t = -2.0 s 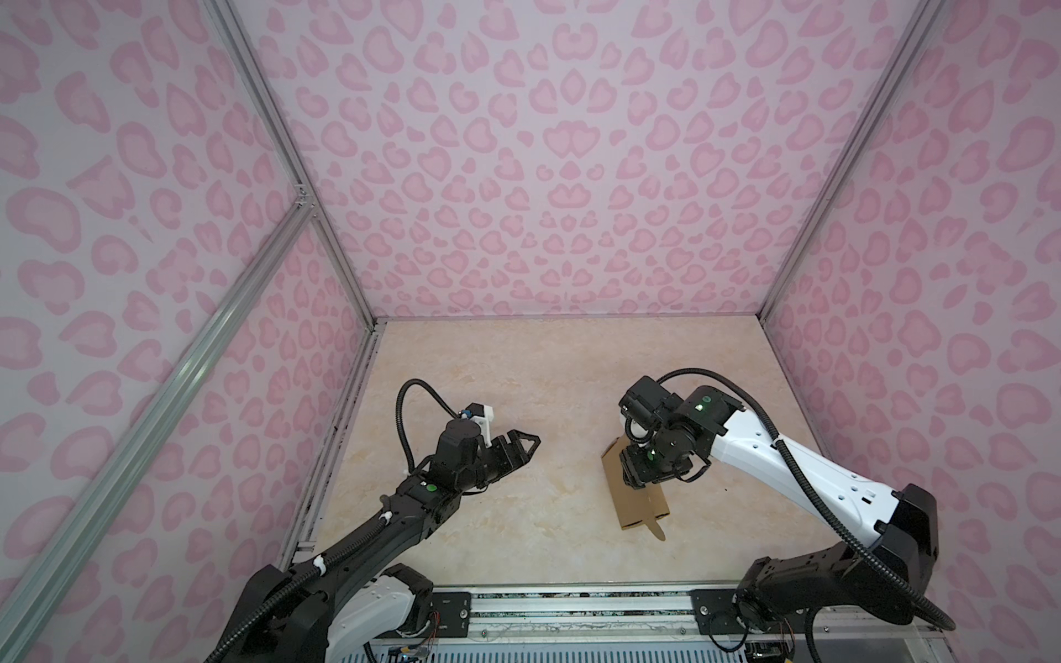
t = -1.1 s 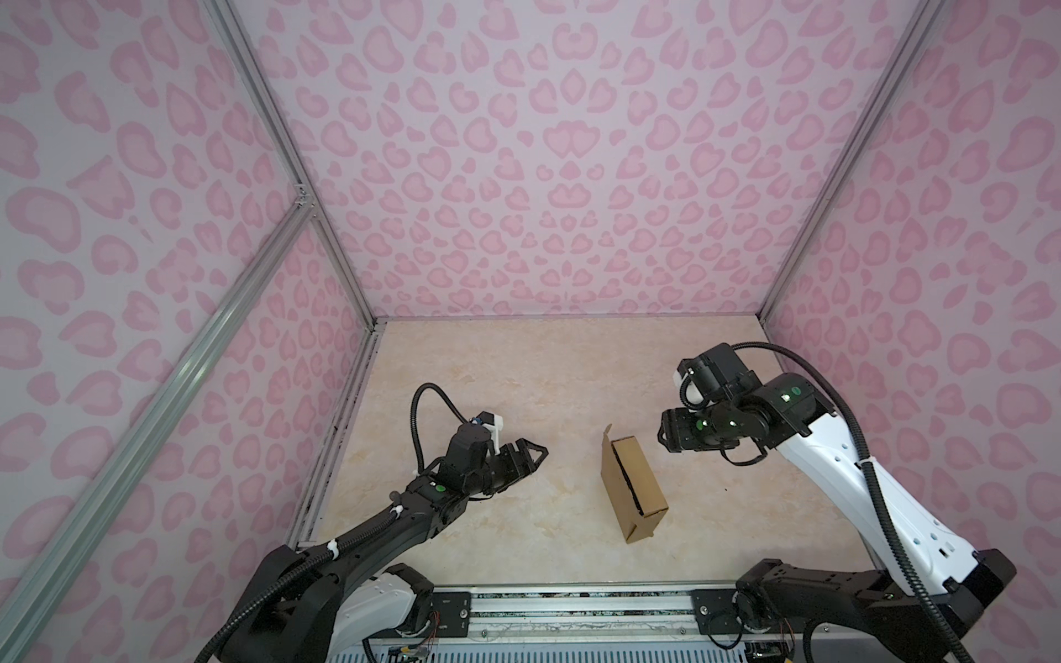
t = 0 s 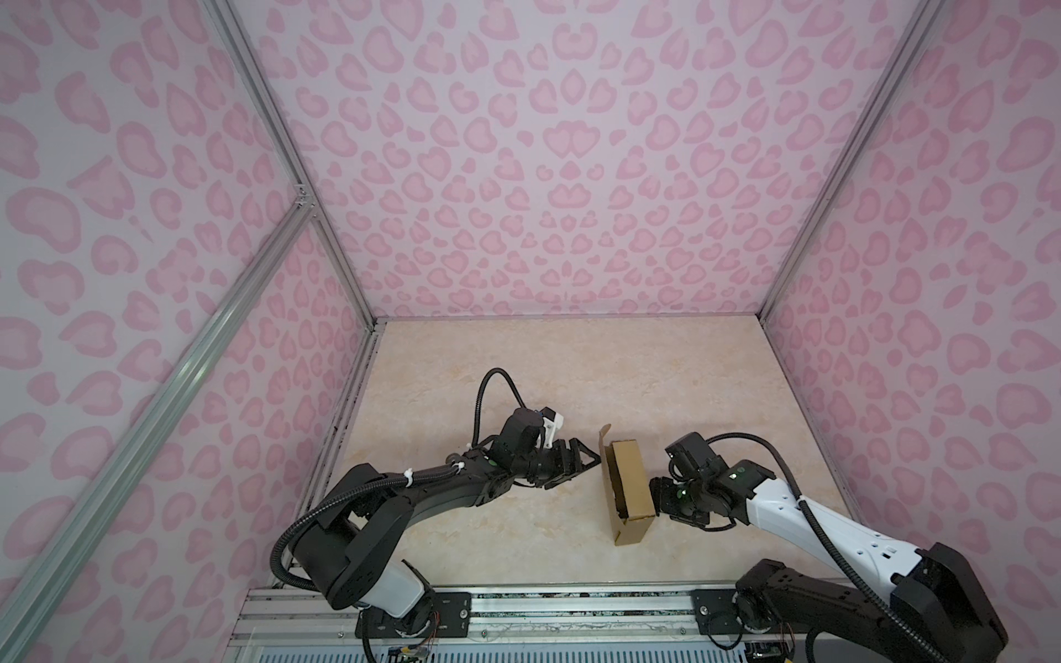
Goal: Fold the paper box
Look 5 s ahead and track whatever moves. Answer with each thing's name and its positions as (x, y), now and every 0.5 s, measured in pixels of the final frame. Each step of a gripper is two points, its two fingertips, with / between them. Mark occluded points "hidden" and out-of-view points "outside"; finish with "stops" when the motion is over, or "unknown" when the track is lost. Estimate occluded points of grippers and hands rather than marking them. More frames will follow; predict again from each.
brown cardboard box: (628, 489) (610, 486) (602, 476) (597, 466) (594, 461) (594, 461) (594, 458) (593, 453) stops
robot's left gripper: (578, 472)/(600, 461) (588, 466)/(610, 453) (594, 464)/(615, 450) (592, 452)/(611, 438) (585, 437)/(602, 422) (592, 445)/(610, 431) (593, 443)/(610, 430) (588, 432)/(605, 417) (581, 417)/(598, 401) stops
robot's right gripper: (643, 505)/(670, 513) (623, 506)/(649, 514) (608, 496)/(633, 506) (602, 486)/(626, 498) (600, 484)/(625, 495) (588, 479)/(613, 490) (586, 479)/(611, 489) (584, 470)/(608, 482) (585, 469)/(609, 480) (597, 451)/(621, 460) (632, 417)/(657, 421)

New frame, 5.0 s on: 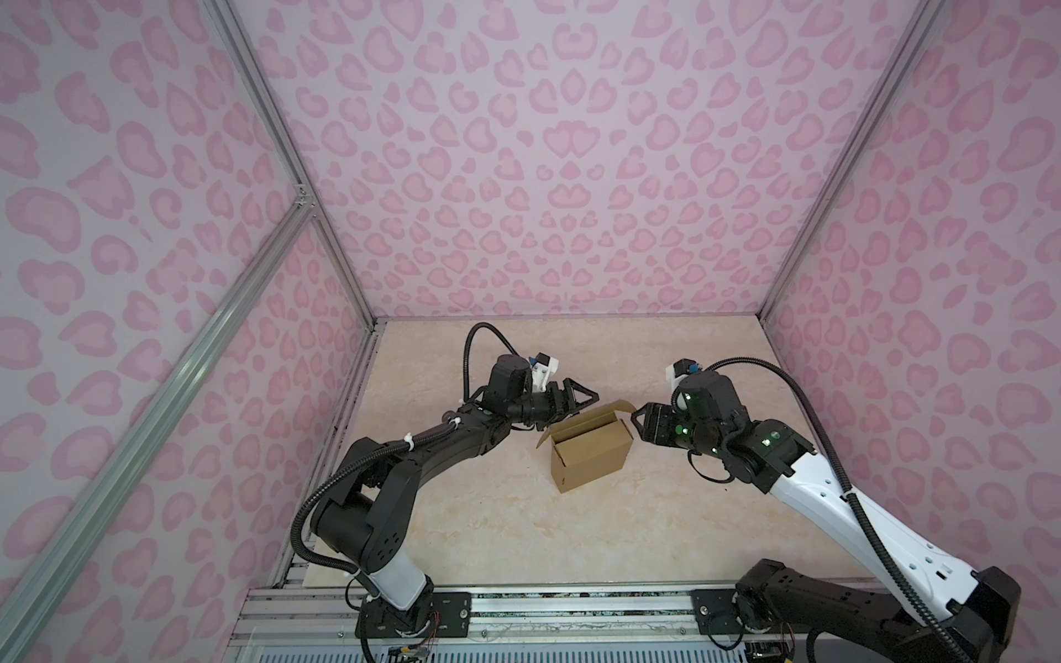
robot's left gripper: (580, 413)/(598, 398) (581, 414)/(599, 399) (585, 417)/(602, 402) (587, 419)/(605, 404) (589, 419)/(607, 404) (591, 420)/(609, 405) (596, 431)/(614, 417) (596, 429)/(614, 415) (592, 423)/(608, 408) (593, 426)/(609, 413) (593, 427)/(607, 418)
robot's right gripper: (632, 417)/(657, 421) (626, 414)/(647, 413) (620, 412)/(636, 409) (620, 419)/(631, 416) (628, 436)/(638, 434) (605, 468)/(614, 466) (587, 463)/(596, 461) stops

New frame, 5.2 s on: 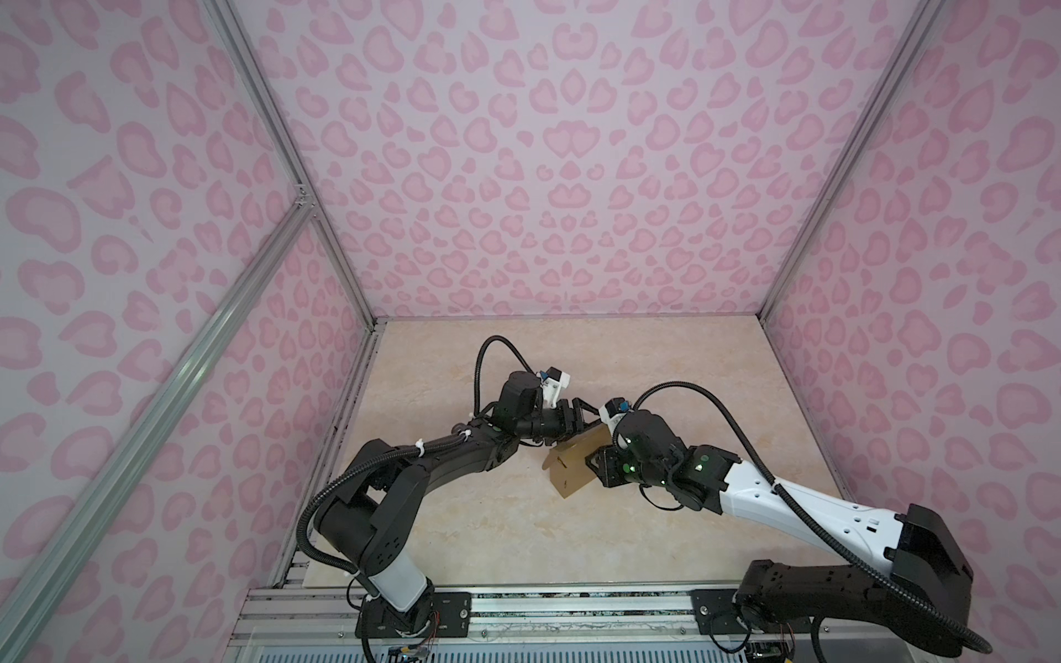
robot's left gripper: (591, 428)/(607, 418) (587, 417)/(605, 405) (566, 395)/(584, 382) (528, 410)/(551, 402) (515, 437)/(539, 436) (521, 448)/(543, 448) (528, 450)/(548, 450) (531, 450)/(547, 450) (533, 449)/(549, 449) stops
robot's right gripper: (587, 459)/(595, 458) (588, 456)/(597, 454) (589, 451)/(598, 449) (621, 420)/(632, 418) (630, 414)/(649, 409) (621, 415)/(638, 408) (619, 416)/(633, 410) (618, 418)/(629, 413) (617, 420)/(626, 416) (616, 422)/(623, 419) (616, 427)/(623, 424)

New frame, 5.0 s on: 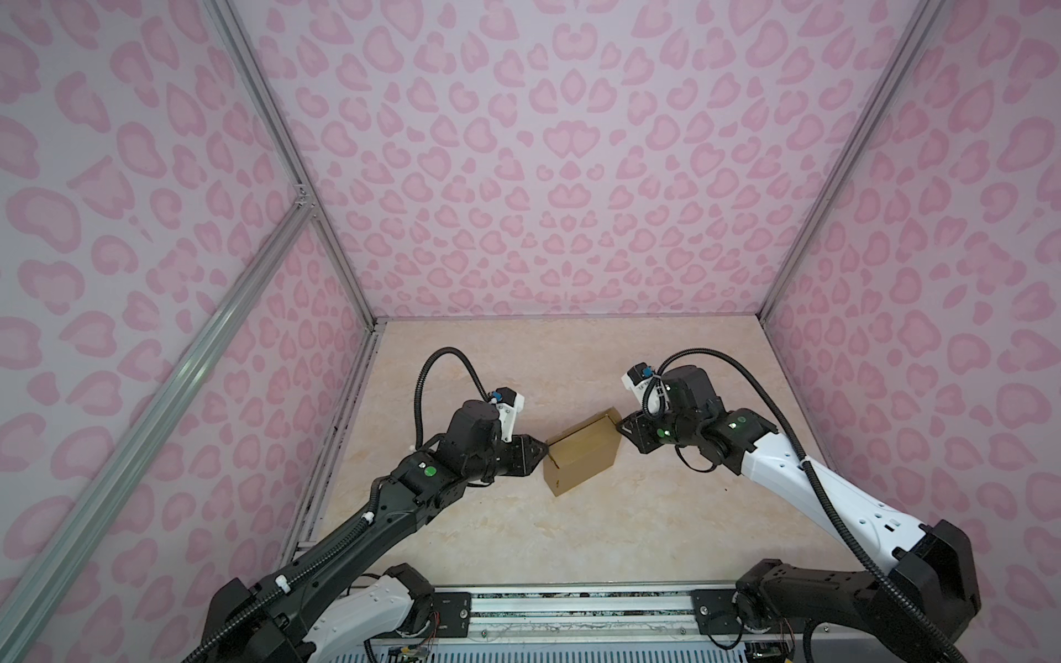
robot's right gripper: (616, 427)/(623, 424) (614, 427)/(620, 425) (615, 429)/(624, 424) (615, 412)/(635, 403) (611, 410)/(626, 403) (613, 412)/(619, 409) (611, 417)/(613, 416) (612, 422)/(614, 421) (612, 426)/(613, 426) (613, 432)/(614, 432) (612, 438)/(613, 438)

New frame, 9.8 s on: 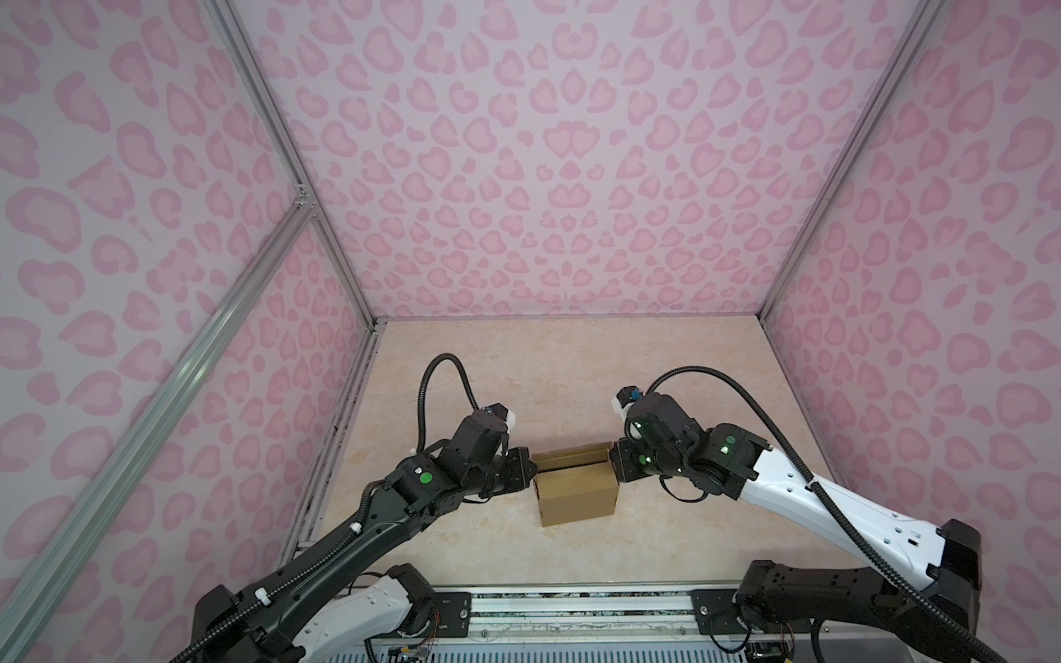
robot's left gripper: (535, 470)/(537, 469) (536, 470)/(538, 470) (536, 471)/(537, 471) (536, 472)/(538, 471) (535, 474)/(540, 473) (525, 464)/(541, 462) (520, 444)/(541, 444) (511, 442)/(533, 441) (505, 443)/(528, 443) (518, 474)/(539, 473) (531, 508)/(555, 518)
robot's right gripper: (610, 457)/(610, 456) (610, 458)/(611, 458) (612, 461)/(612, 461) (617, 463)/(617, 463) (615, 466)/(616, 466) (619, 467)/(619, 467) (619, 472)/(621, 472) (622, 473)/(627, 471) (624, 454)/(634, 452) (618, 405)/(627, 403) (602, 419)/(609, 418)

